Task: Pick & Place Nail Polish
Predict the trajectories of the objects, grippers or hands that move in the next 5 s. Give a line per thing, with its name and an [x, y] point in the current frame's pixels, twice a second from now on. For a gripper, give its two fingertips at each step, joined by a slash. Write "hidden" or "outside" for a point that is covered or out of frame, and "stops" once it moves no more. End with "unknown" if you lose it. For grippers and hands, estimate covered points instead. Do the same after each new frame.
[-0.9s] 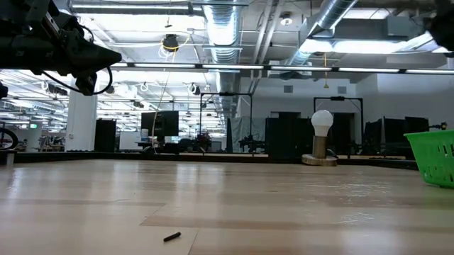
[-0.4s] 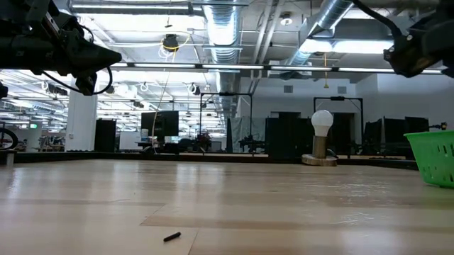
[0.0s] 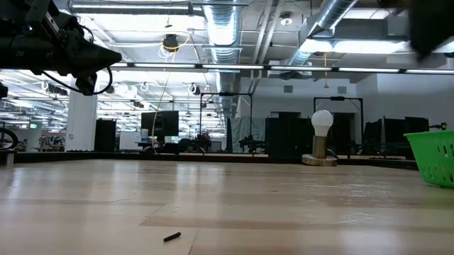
robot's right gripper: [419, 60]/[427, 72] [371, 21]/[371, 22] [373, 10]/[373, 10] [359, 53]/[359, 53] [355, 60]/[355, 60] [359, 58]/[359, 58] stops

